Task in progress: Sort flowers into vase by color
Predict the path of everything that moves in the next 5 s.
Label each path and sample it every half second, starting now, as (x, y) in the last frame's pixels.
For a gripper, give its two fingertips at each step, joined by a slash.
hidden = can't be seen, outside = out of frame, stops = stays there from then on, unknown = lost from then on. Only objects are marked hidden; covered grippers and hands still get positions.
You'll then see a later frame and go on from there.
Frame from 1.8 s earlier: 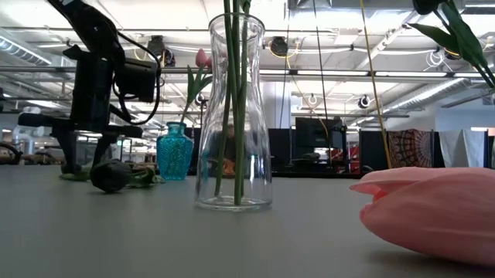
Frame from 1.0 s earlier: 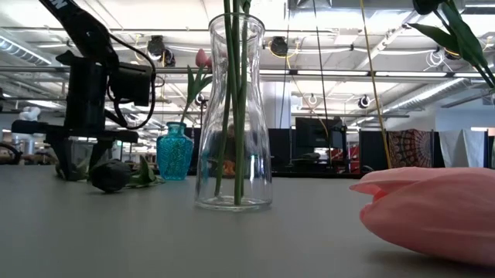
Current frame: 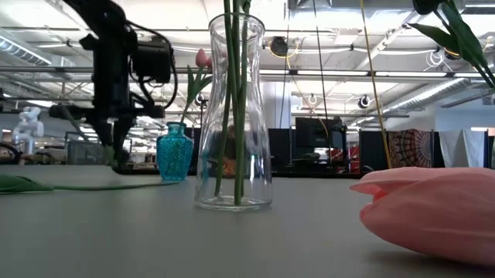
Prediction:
black tulip with slender stem: (97, 144) (94, 101) (90, 59) (141, 11) (116, 5) (171, 8) (203, 10) hidden (275, 8) (285, 8) (289, 5)
robot's left gripper: (108, 157)/(112, 157) (102, 114)/(106, 115) (122, 82)/(126, 82) (151, 32)/(155, 31) outside outside outside outside outside outside outside

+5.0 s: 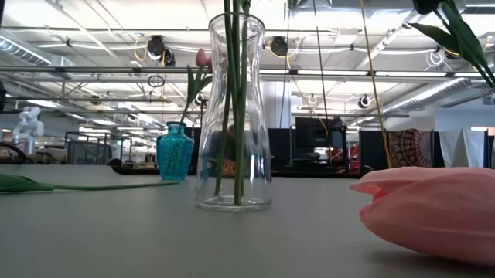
black tulip with slender stem: (289, 5) (291, 4) (291, 4) hidden hidden hidden hidden hidden hidden hidden (472, 19)

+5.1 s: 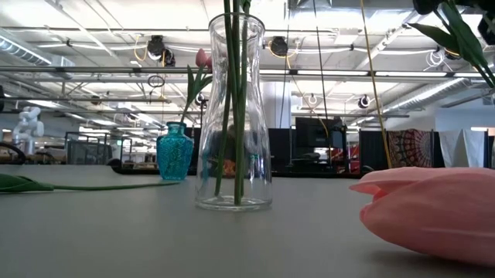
black tulip with slender stem: (472, 19) (469, 32) (467, 37) (466, 39) (463, 42) (461, 44) stops
robot's right gripper: outside (451, 9)/(450, 10) (454, 14)/(453, 17) (461, 17)/(460, 21) (470, 16)/(458, 38) outside/(459, 34) outside outside outside outside outside

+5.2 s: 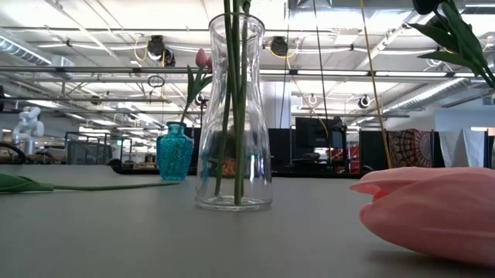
pink tulip: (433, 212) (433, 212) (433, 212) (433, 212) (433, 212) (433, 212) (433, 212) (435, 212) (441, 213) (442, 152) (439, 69)

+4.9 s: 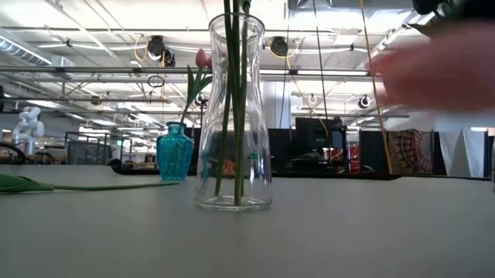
pink tulip: (439, 69) hidden hidden hidden hidden hidden (311, 6) (306, 7) (293, 9) (286, 9) (285, 9)

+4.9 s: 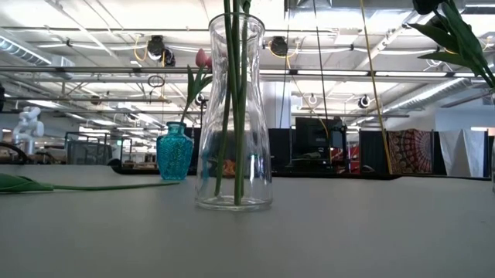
pink tulip: (285, 9) (285, 9) (285, 9) (276, 8) (228, 12) (157, 19) (97, 22) (60, 28) (70, 43) (104, 38) (132, 40)

